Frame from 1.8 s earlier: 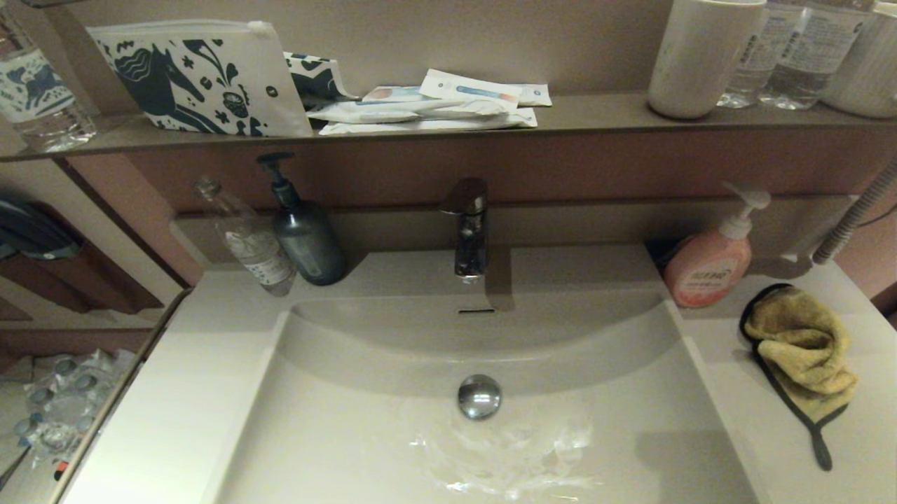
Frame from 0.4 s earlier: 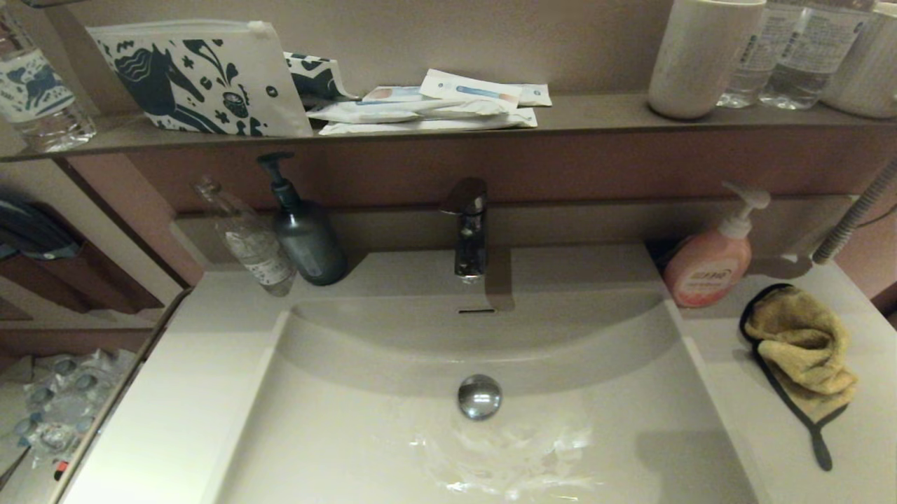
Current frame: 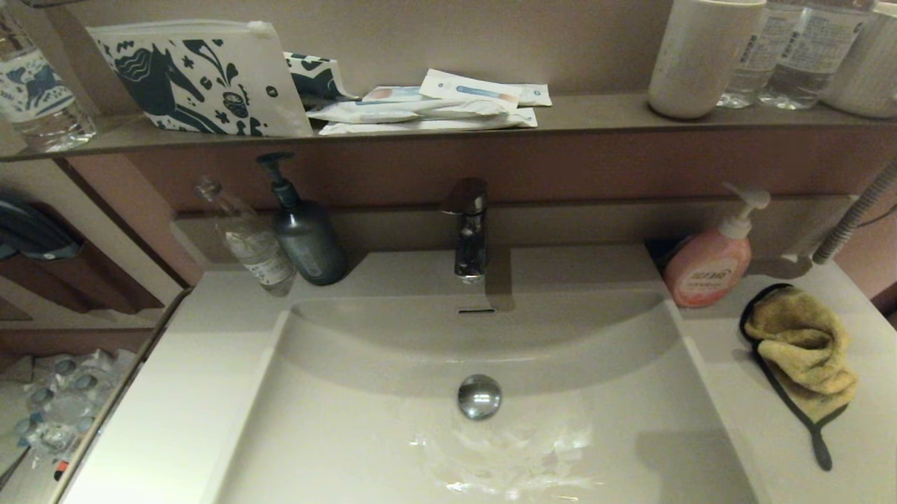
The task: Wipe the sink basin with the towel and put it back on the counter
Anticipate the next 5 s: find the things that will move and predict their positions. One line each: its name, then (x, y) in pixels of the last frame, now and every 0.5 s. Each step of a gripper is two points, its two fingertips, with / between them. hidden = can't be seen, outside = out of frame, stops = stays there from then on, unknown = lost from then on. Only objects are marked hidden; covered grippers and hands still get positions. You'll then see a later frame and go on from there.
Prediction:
robot's left gripper: outside outside outside (64, 396)/(66, 396) (201, 306)/(203, 306) (334, 270)/(335, 270) (416, 261)/(418, 261) (450, 251)/(451, 251) (462, 233)/(464, 234) (456, 215)/(458, 216) (458, 195)/(460, 196)

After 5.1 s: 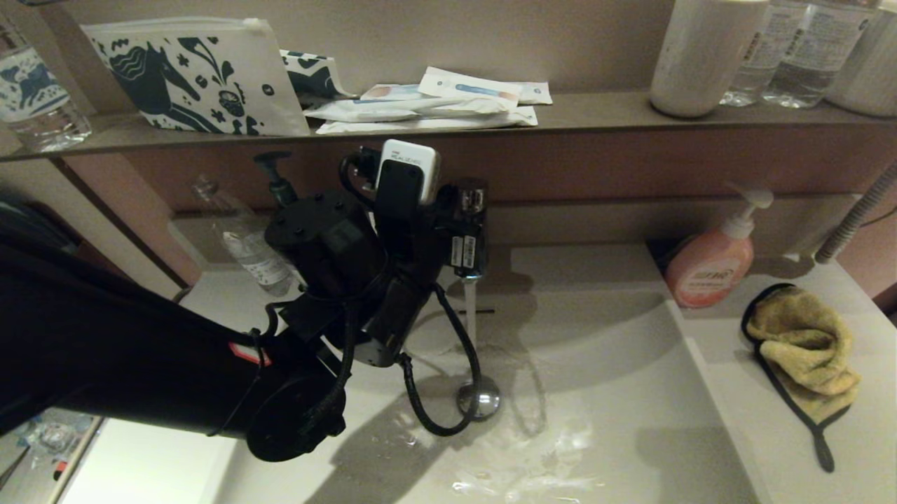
robot's left gripper: (457, 193)/(459, 193) (451, 190)/(453, 190) (447, 177)/(449, 178) (443, 168)/(445, 168) (443, 163)/(445, 163) (458, 161)/(459, 161) (467, 168)/(468, 168) (461, 173)/(462, 173) (462, 203)/(463, 203) (452, 224)/(453, 224) (366, 256)/(367, 257)

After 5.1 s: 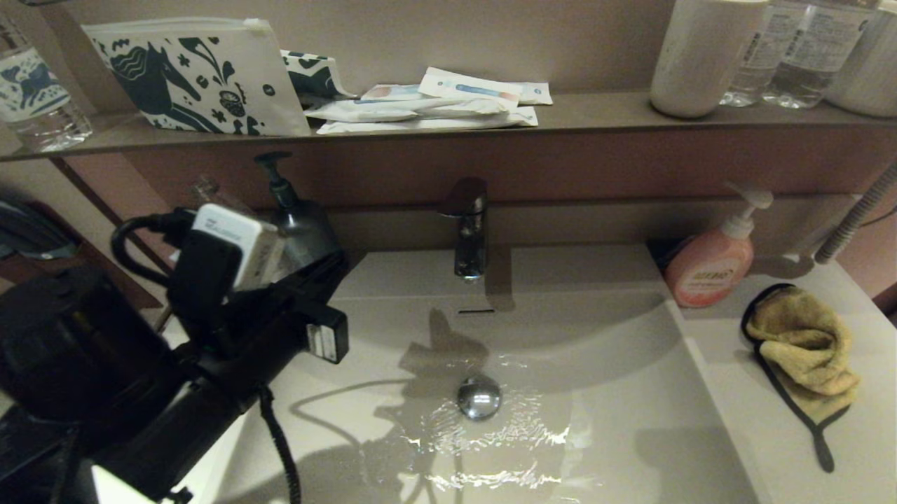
robot's left gripper: (350, 261)/(351, 262) (197, 302)/(199, 302) outside outside outside outside outside outside stops

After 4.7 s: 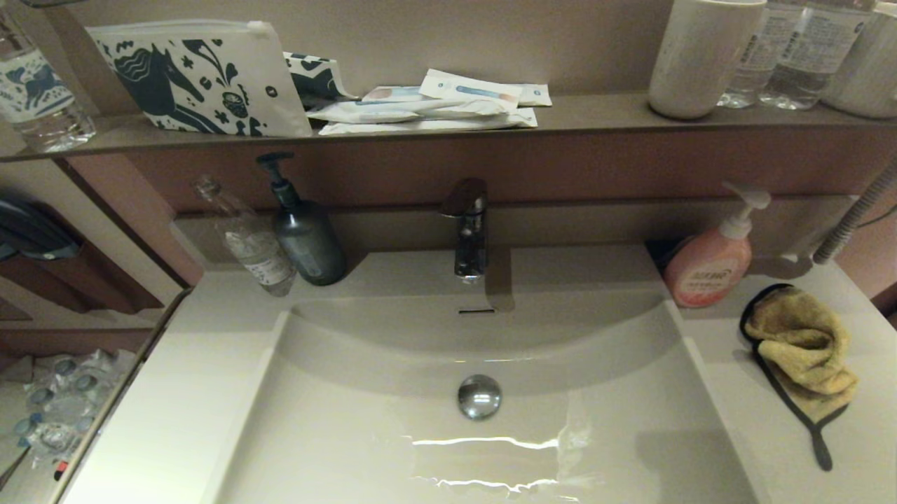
robot's right gripper: outside outside outside outside outside outside outside outside outside (869, 354)/(871, 355) (839, 355)/(887, 361)

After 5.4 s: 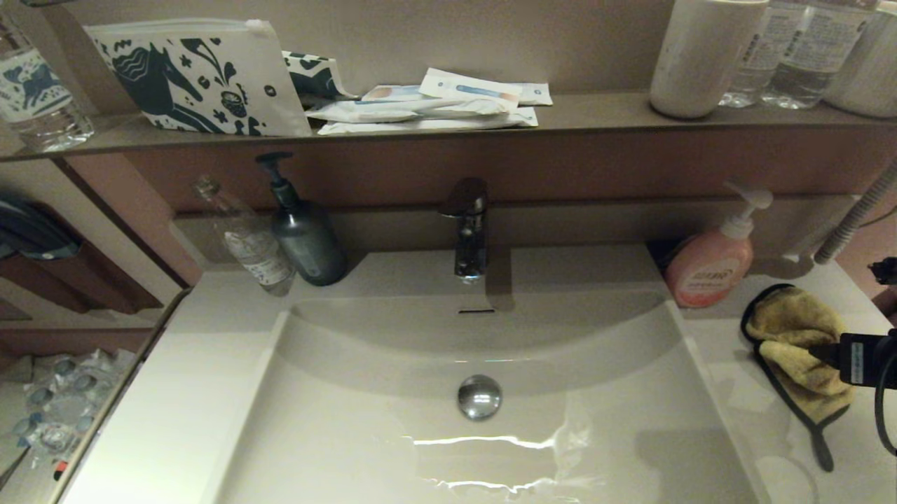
yellow towel: (800, 356) (800, 356) (800, 356) (802, 359) (831, 374) (811, 365) (718, 396) (596, 444) (576, 471) (561, 493) (561, 493)
robot's right gripper: (804, 342)/(878, 348) (795, 341)/(878, 351) (760, 328)/(834, 337) (785, 326)/(796, 327) (836, 326)/(841, 326) (828, 312)/(833, 312) (685, 328)/(690, 328) (585, 400)/(589, 400) (550, 448)/(553, 449) (574, 471)/(578, 471) (576, 474)/(579, 474)

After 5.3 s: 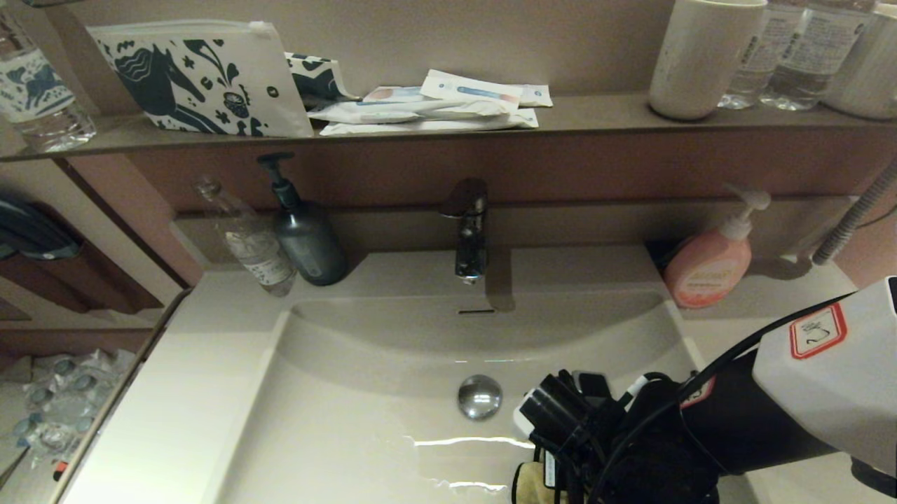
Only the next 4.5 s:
yellow towel: (561, 493) (557, 493) (547, 493) (536, 492) (524, 490) (493, 498) (439, 501) (399, 497) hidden (416, 484)
robot's right gripper: (575, 474)/(578, 474) (568, 466)/(571, 467) (554, 462)/(558, 462) (538, 459)/(542, 459) (519, 450)/(522, 450) (484, 458)/(488, 459) (425, 461)/(428, 461) (377, 449)/(381, 449) (356, 472)/(359, 472) (407, 447)/(411, 447)

